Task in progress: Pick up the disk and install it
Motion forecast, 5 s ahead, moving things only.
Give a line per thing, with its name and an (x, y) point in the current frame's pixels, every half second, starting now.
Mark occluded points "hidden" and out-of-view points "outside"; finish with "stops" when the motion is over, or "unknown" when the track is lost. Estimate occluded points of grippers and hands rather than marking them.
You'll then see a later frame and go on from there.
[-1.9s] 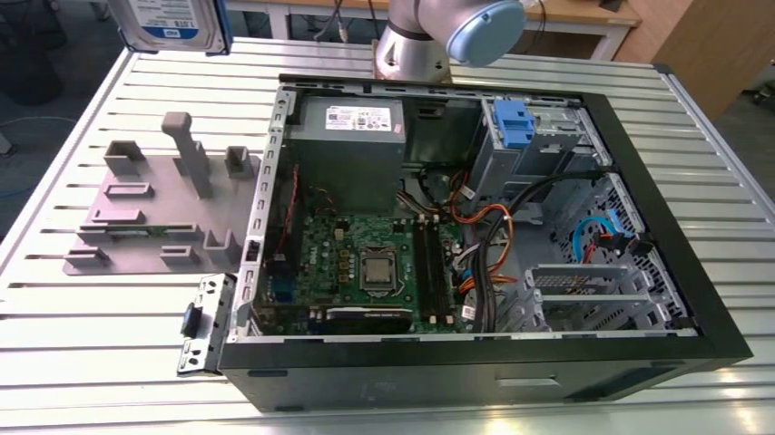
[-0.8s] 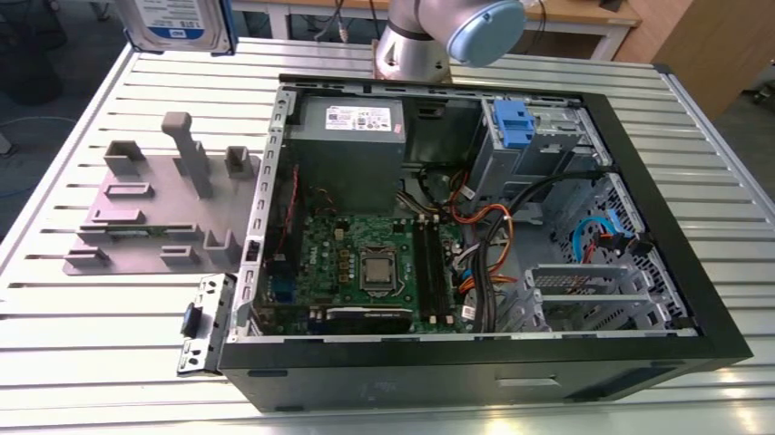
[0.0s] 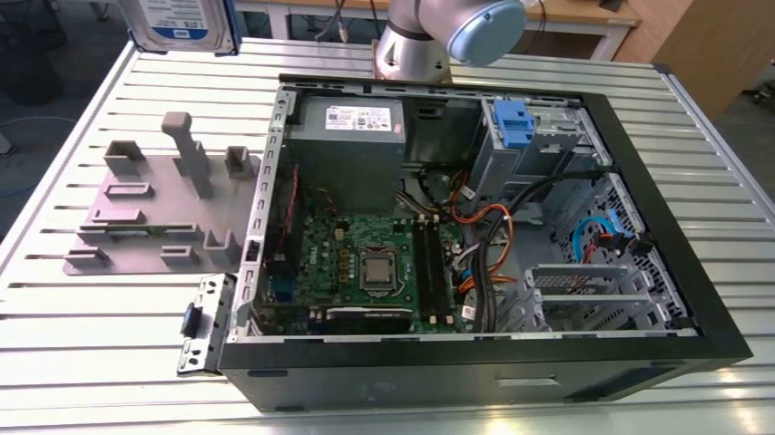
hard disk drive in blue caddy: (180, 23) (183, 23) (185, 23) (188, 23) (190, 23) (193, 23) (195, 23) (198, 24) (200, 24) stops

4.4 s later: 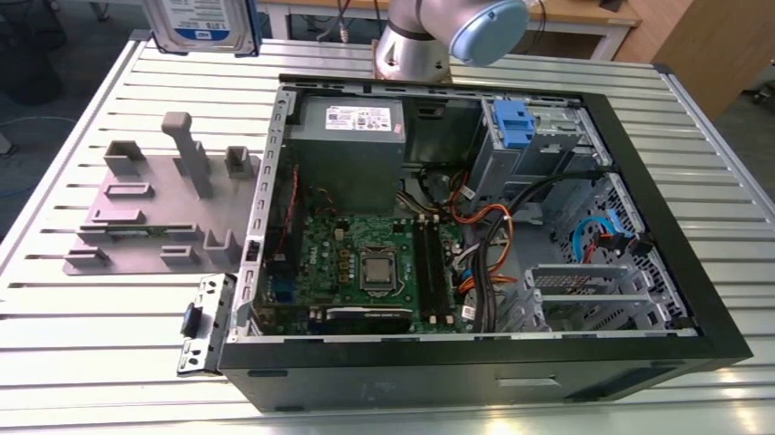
hard disk drive in blue caddy: (202, 24) (205, 24) (208, 24) (211, 24) (213, 24) (216, 24) (219, 24) (221, 24) (224, 24) stops

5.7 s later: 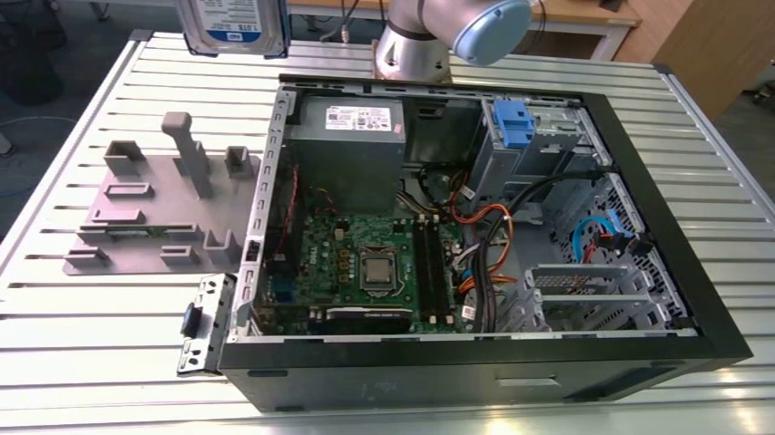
hard disk drive in blue caddy: (234, 25) (236, 25) (240, 25) (243, 25) (246, 25) (250, 25) (255, 25) (261, 25) (265, 26) (270, 26) (274, 26)

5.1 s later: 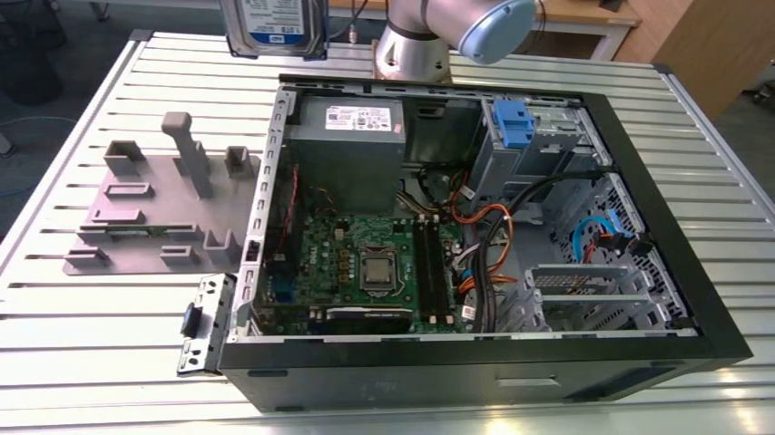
hard disk drive in blue caddy: (275, 27) (278, 27) (282, 27) (285, 27) (289, 27) (291, 27) (294, 27) (297, 27) (300, 27) stops

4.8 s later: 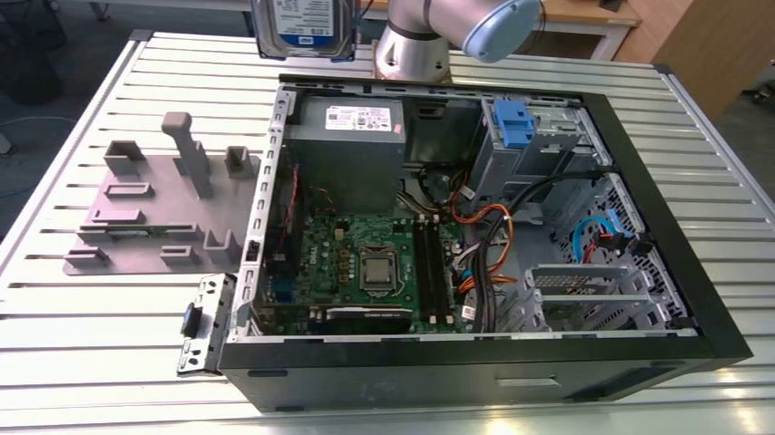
hard disk drive in blue caddy: (304, 27) (307, 27) (310, 27) (312, 27) (315, 27) (318, 27) (320, 27) (323, 27) (326, 27) stops

